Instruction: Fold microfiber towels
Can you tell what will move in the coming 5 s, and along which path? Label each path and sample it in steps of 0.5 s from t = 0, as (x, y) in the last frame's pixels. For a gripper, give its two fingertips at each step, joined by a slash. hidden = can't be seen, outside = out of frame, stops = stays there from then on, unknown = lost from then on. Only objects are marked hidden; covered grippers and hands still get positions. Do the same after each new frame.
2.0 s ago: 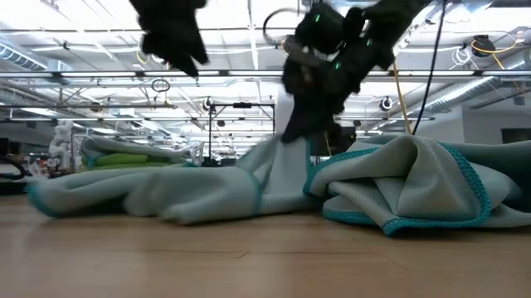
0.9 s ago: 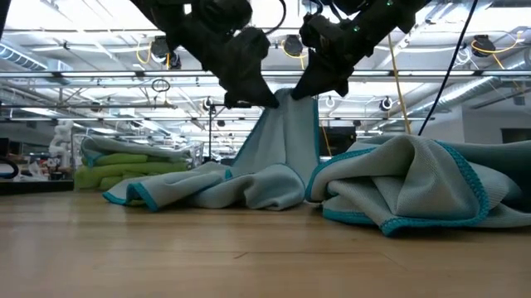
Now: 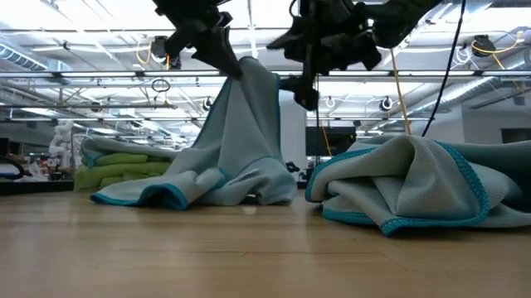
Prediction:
grey microfiber towel with teal trim: (222, 154) (222, 154) (255, 136) (289, 118) (323, 103) (359, 91) (309, 83) (339, 46) (362, 91) (350, 76) (340, 61)
robot's left gripper: (243, 76)/(242, 76) (240, 77)/(240, 78) (230, 86)/(234, 81) (259, 32)/(266, 17) (308, 1)/outside outside outside outside outside (307, 51)/(311, 40) (294, 125)/(305, 103)
robot's right gripper: (270, 46)/(270, 80) (259, 62)/(259, 68) (277, 55)/(277, 55) (313, 11)/(313, 11) outside outside outside outside outside outside outside

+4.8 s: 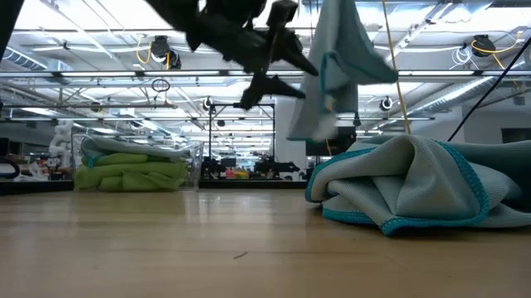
grey microfiber towel with teal trim: (339, 58) (342, 65) (412, 82) (392, 93) (312, 83) (321, 144) (354, 134) (342, 132) (329, 131) (324, 131) (323, 132)
robot's left gripper: (306, 94)/(317, 73) (299, 68)/(305, 52) (317, 20)/outside outside (297, 17)/(297, 16) (276, 71)/(290, 63) (292, 120)/(311, 108) (302, 81)/(319, 71) (266, 107)/(280, 100) (297, 78)/(310, 65) (285, 131)/(302, 125)
robot's right gripper: outside outside outside outside outside (337, 22)/(337, 22) (335, 33)/(335, 33) (324, 19)/(324, 19) (321, 3)/(321, 3) (317, 35)/(317, 35) (317, 38)/(317, 38)

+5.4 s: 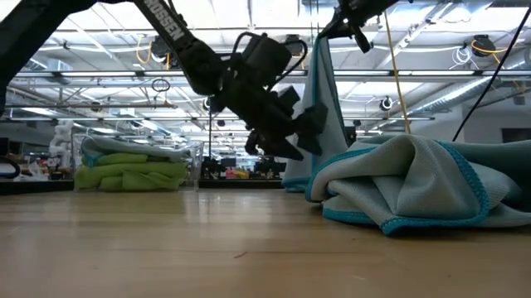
grey microfiber towel with teal trim: (322, 132) (323, 132) (324, 132) (325, 132) (325, 132) (325, 132) (324, 132) (323, 130) (325, 129) (328, 123) (329, 105)
robot's left gripper: (304, 156)/(322, 151) (313, 170)/(332, 168) (305, 167)/(324, 164) (304, 174)/(324, 172) (306, 183)/(324, 181) (329, 177)/(333, 176) (320, 172)/(338, 166) (311, 180)/(324, 178) (313, 180)/(314, 180) (284, 103)/(284, 103) (255, 26)/(255, 26)
robot's right gripper: (318, 40)/(318, 40) (318, 39)/(318, 39) (318, 39)/(318, 39) (317, 39)/(317, 39) (316, 38)/(316, 38) (316, 38)/(316, 38) (315, 37)/(315, 37) (310, 32)/(310, 32) (312, 34)/(312, 34) (328, 36)/(328, 36) (360, 6)/(360, 6)

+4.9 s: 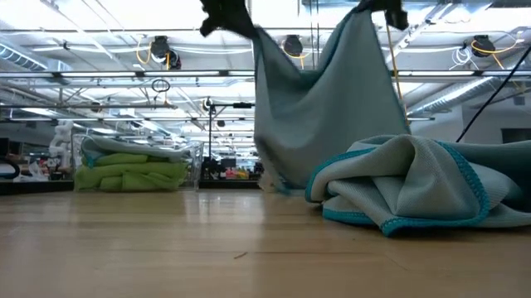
grey microfiber towel with teal trim: (330, 116) (322, 60) (365, 80) (317, 124) (317, 91) (302, 160) (289, 178) stops
robot's left gripper: (258, 43)/(258, 43) outside outside (252, 44)/(252, 43) outside (247, 92)/(247, 91) (240, 149)/(240, 149) (237, 143)/(237, 143) (231, 141)/(231, 141) (231, 141)/(231, 141) (225, 141)/(225, 140)
robot's right gripper: (353, 16)/(353, 16) outside (401, 8)/(401, 8) (384, 51)/(384, 51) outside (369, 96)/(369, 96) (377, 138)/(377, 138) (404, 159)/(404, 159) (414, 161)/(414, 161) (421, 160)/(421, 160) (425, 159)/(425, 159)

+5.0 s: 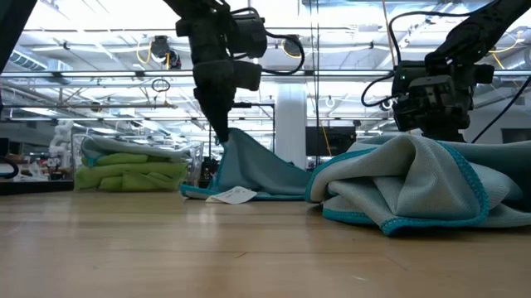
grey microfiber towel with teal trim: (293, 178) (293, 177) (299, 187) (300, 189) (300, 189) (300, 189) (302, 189) (305, 189) stops
robot's left gripper: (225, 141)/(225, 140) (231, 136)/(230, 135) (217, 140)/(215, 134) (215, 141)/(224, 132) (236, 166)/(243, 164) (227, 191)/(229, 191) (225, 200)/(226, 200) (229, 165)/(230, 165) (257, 119)/(259, 117) (339, 70)/(341, 68) (416, 69)/(429, 60)
robot's right gripper: (425, 159)/(425, 159) (432, 147)/(442, 164) (431, 147)/(445, 168) (426, 147)/(440, 167) (373, 137)/(386, 155) (385, 173)/(392, 182) (413, 191)/(420, 199) (411, 177)/(419, 187) (402, 139)/(414, 150) (421, 159)/(440, 165) (439, 178)/(453, 182)

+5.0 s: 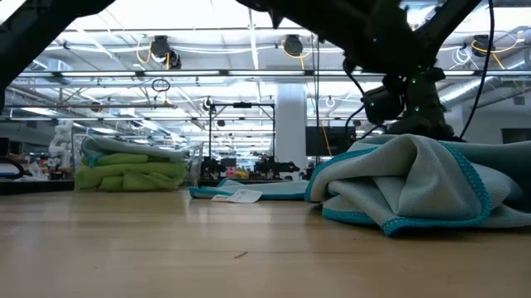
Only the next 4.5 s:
grey microfiber towel with teal trim: (309, 190) (309, 190) (309, 190) (309, 190) (309, 188) (313, 182) (321, 176) (329, 170) stops
robot's left gripper: (416, 69)/(429, 60) (455, 118)/(471, 113) (461, 169)/(478, 177) (454, 188)/(470, 201) (445, 198)/(446, 198) (410, 142)/(410, 142) (396, 121)/(396, 121) (387, 106)/(387, 106) (383, 103)/(383, 103) (381, 104)/(381, 104)
robot's right gripper: (439, 178)/(453, 182) (442, 179)/(459, 185) (442, 156)/(463, 163) (431, 139)/(454, 148) (432, 137)/(452, 147) (417, 123)/(429, 139) (427, 65)/(420, 89) (427, 71)/(418, 95) (421, 106)/(416, 123) (407, 125)/(407, 127)

